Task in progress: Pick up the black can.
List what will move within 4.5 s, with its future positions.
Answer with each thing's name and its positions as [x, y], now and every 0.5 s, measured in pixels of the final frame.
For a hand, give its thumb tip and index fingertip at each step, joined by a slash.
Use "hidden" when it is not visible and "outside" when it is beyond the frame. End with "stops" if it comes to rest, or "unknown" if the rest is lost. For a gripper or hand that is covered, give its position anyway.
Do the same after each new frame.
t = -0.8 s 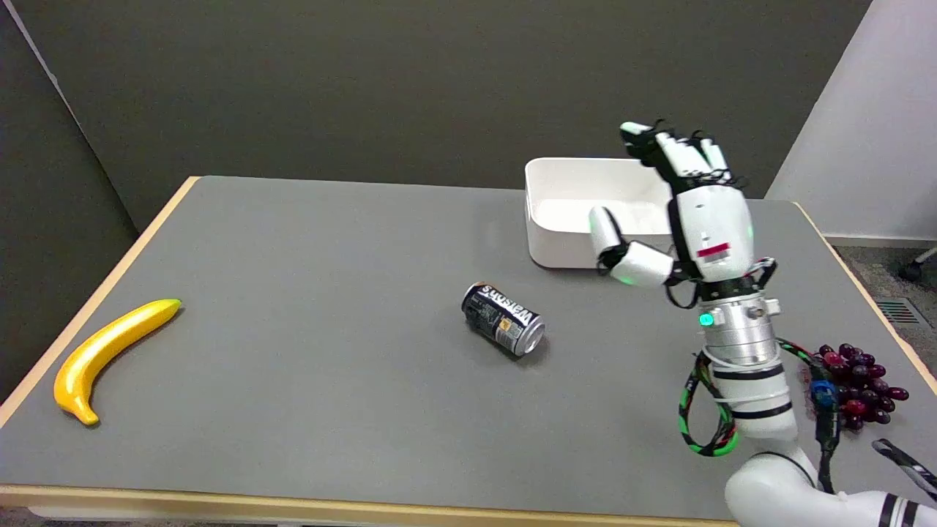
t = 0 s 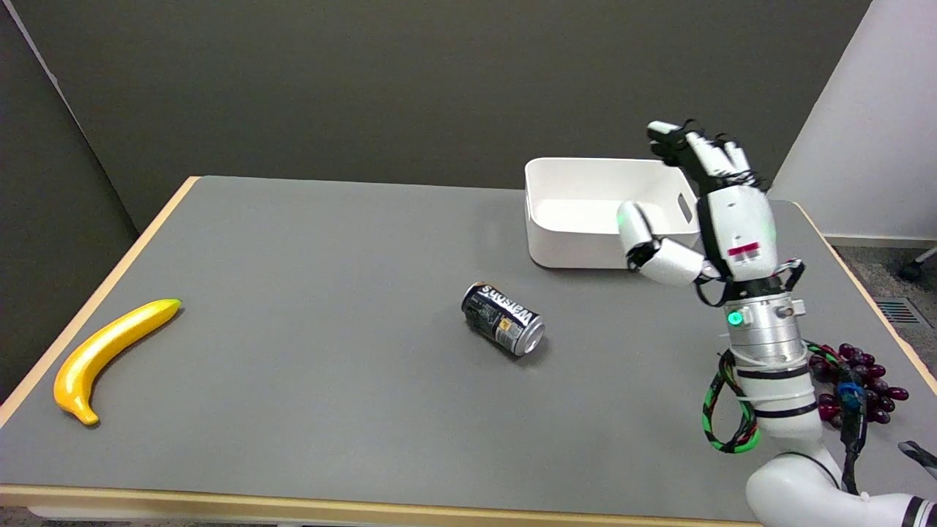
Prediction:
black can: [504, 319] [504, 319] [504, 319] [504, 319] [504, 319] [502, 319] [505, 324] [505, 325] [501, 306] [498, 291]
white five-fingered robot hand: [625, 206]/[651, 127] [559, 258]/[582, 179] [492, 310]/[512, 230] [480, 316]/[504, 245] [466, 321]/[494, 259] [449, 324]/[477, 266] [460, 331]/[476, 269] [474, 334]/[479, 274] [472, 318]/[475, 260] [470, 305]/[471, 249]

